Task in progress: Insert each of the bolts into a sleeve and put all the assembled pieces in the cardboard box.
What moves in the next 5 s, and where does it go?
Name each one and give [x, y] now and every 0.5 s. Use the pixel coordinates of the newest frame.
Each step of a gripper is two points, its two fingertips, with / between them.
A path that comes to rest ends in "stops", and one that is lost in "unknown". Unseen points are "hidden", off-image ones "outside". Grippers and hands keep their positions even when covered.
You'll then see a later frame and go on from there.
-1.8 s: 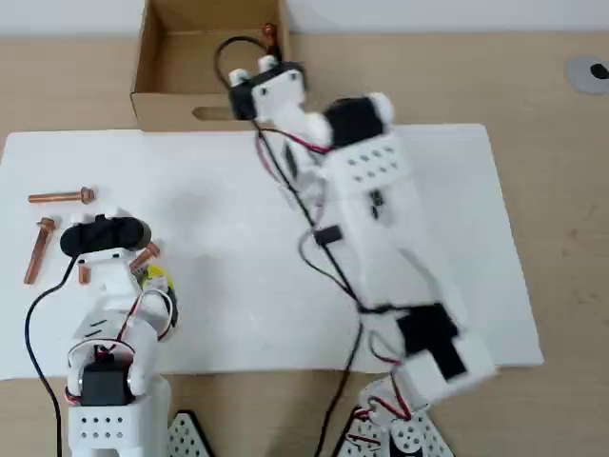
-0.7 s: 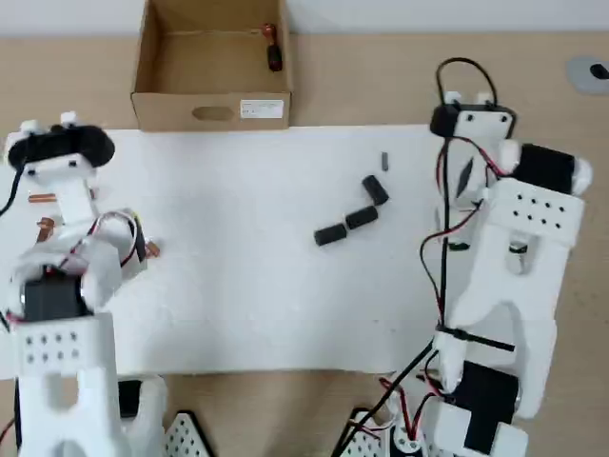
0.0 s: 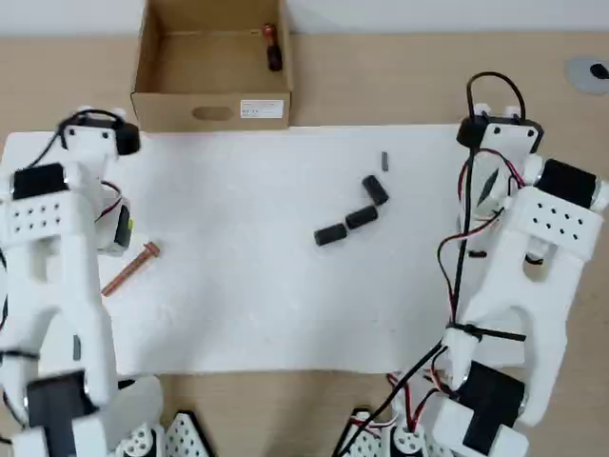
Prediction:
copper bolt: [130, 269] [130, 269] [130, 269] [130, 269] [129, 258] [127, 247] [121, 249] [116, 253] [126, 237] [144, 236] [163, 235]
left gripper: [97, 228]/[120, 227] [105, 250]/[139, 238] [116, 261]/[150, 248] [128, 260]/[156, 251] [125, 247]/[148, 243] [122, 235]/[140, 234] [116, 230]/[130, 230] [109, 230]/[124, 230] [116, 225]/[132, 224] [130, 226]/[145, 222] [144, 226]/[158, 220]
right gripper: [481, 226]/[498, 229] [481, 226]/[498, 229] [481, 224]/[498, 228] [481, 224]/[498, 228] [482, 220]/[498, 224] [483, 217]/[499, 221] [484, 215]/[500, 219] [481, 222]/[497, 223] [459, 232]/[475, 231] [419, 232]/[435, 229] [380, 233]/[395, 228]

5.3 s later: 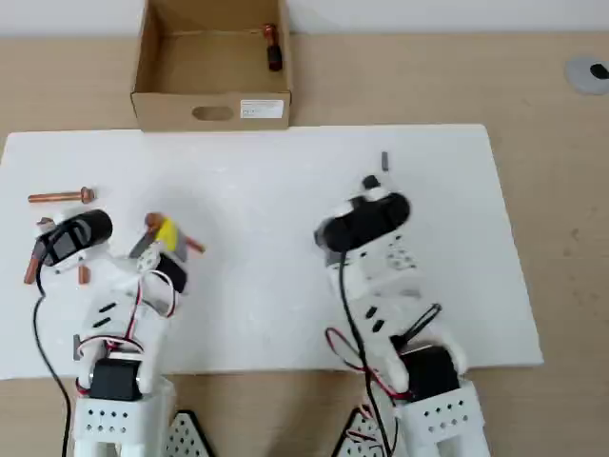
copper bolt: [174, 234] [200, 230] [225, 226] [241, 224] [247, 227] [245, 228] [241, 224] [240, 226] [241, 228] [248, 236] [263, 254]
left gripper: [152, 227]/[166, 219] [177, 221]/[192, 213] [203, 216]/[218, 208] [218, 212]/[234, 205] [226, 216]/[242, 209] [225, 214]/[241, 207] [219, 208]/[236, 201] [219, 210]/[236, 204] [221, 211]/[237, 205] [229, 218]/[244, 212] [243, 236]/[258, 234]
right gripper: [356, 233]/[371, 227] [330, 245]/[344, 236] [304, 257]/[317, 246] [287, 264]/[300, 252] [285, 264]/[297, 253] [281, 266]/[294, 255] [278, 269]/[290, 257] stops

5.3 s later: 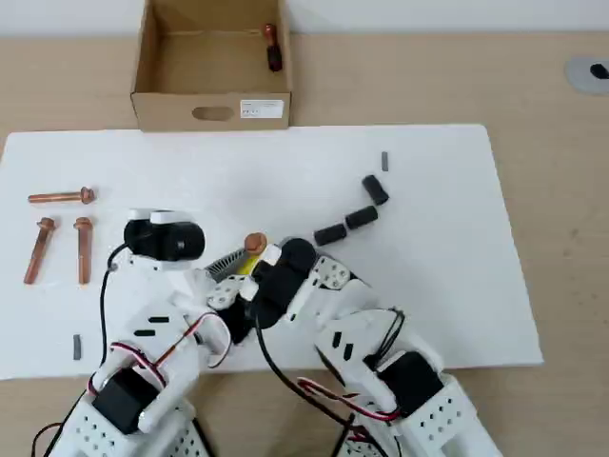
copper bolt: [271, 265] [274, 268] hidden hidden hidden hidden hidden hidden hidden hidden [196, 53]
left gripper: [252, 248]/[266, 247] [257, 249]/[269, 250] [260, 249]/[268, 253] [213, 232]/[221, 232] [159, 231]/[167, 230] [122, 247]/[129, 246] [122, 250]/[129, 249] stops
right gripper: [278, 269]/[290, 258] [277, 269]/[289, 258] [278, 269]/[290, 258] [290, 262]/[302, 250] [316, 240]/[329, 230] [330, 169]/[344, 161] [289, 77]/[303, 68] [247, 40]/[260, 30] [234, 45]/[255, 25] [229, 50]/[256, 23] [245, 51]/[264, 35]

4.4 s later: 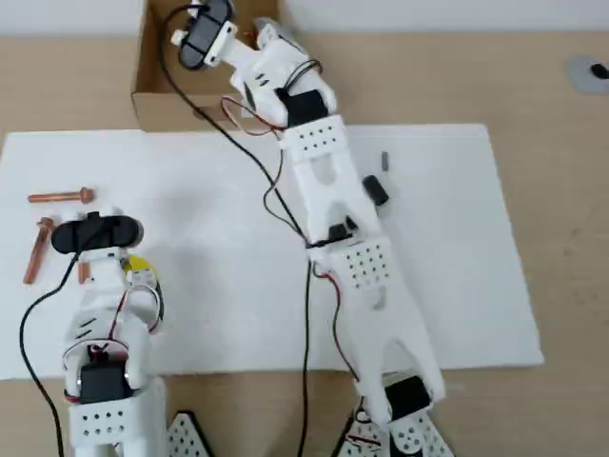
copper bolt: hidden [204, 52] [167, 54] stops
right gripper: [226, 50]/[255, 21] [242, 50]/[261, 33] [260, 55]/[275, 41] [296, 101]/[312, 90] [332, 146]/[349, 139] [368, 191]/[385, 189] [365, 206]/[389, 195] [363, 211]/[390, 199] [362, 211]/[390, 203] [359, 210]/[388, 207] [351, 208]/[381, 209]

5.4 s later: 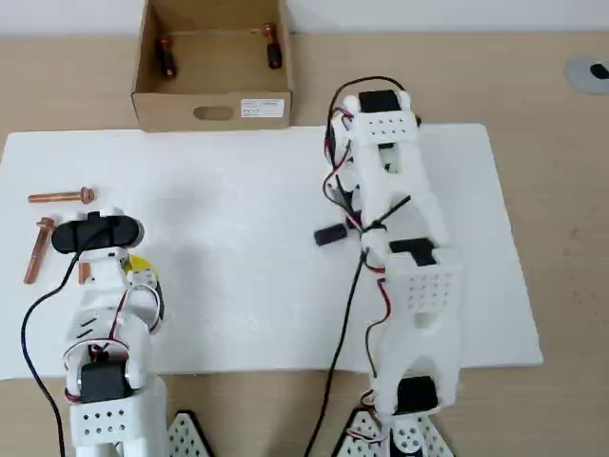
black sleeve: [362, 217] [362, 217] [362, 217] [364, 217] [369, 210] [371, 200] hidden [398, 228] [398, 242] [398, 247] [398, 251]
left gripper: [122, 253]/[129, 252] [122, 253]/[129, 252] [122, 253]/[129, 252] [122, 253]/[129, 252] [122, 253]/[129, 252] [122, 253]/[129, 252] [120, 254]/[128, 253] [114, 253]/[122, 252] [97, 250]/[108, 247] [79, 245]/[99, 242] [60, 241]/[91, 237]
right gripper: [352, 208]/[382, 211] [353, 210]/[380, 214] [354, 211]/[378, 216] [356, 212]/[377, 218] [361, 206]/[379, 212] [373, 186]/[391, 190] [390, 189]/[407, 191] [392, 229]/[409, 229] [390, 243]/[407, 241] [390, 247]/[407, 244] [389, 251]/[407, 248]

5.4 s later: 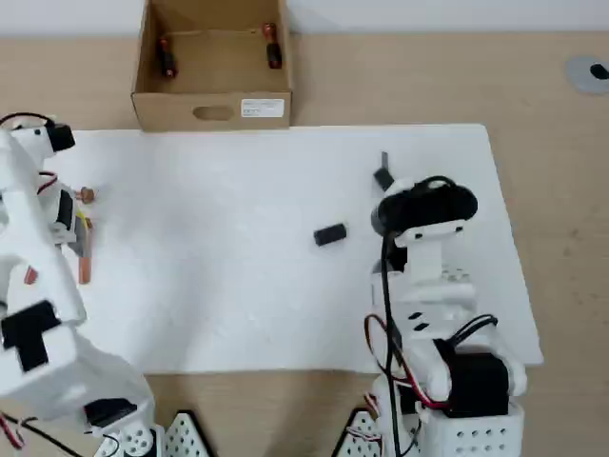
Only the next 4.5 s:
copper bolt: [84, 249] [84, 249] [84, 249] [85, 249] [83, 249] hidden [69, 233] [76, 228] [100, 253] [149, 241]
black sleeve: [398, 255] [398, 255] [398, 255] [398, 255] [398, 255] [402, 252] [403, 257] [396, 251] [380, 241] hidden
left gripper: [46, 238]/[84, 232] [50, 240]/[87, 231] [55, 243]/[89, 233] [74, 237]/[90, 233] [74, 235]/[90, 232] [63, 217]/[79, 214] [62, 207]/[78, 206] [68, 210]/[84, 209] [80, 236]/[95, 228] [127, 231]/[140, 222]
right gripper: [389, 254]/[406, 251] [389, 254]/[406, 251] [389, 254]/[406, 251] [389, 254]/[406, 251] [389, 254]/[406, 251] [394, 253]/[411, 249] [395, 257]/[412, 253] [387, 251]/[404, 248] [372, 242]/[388, 237] [336, 238]/[351, 229]

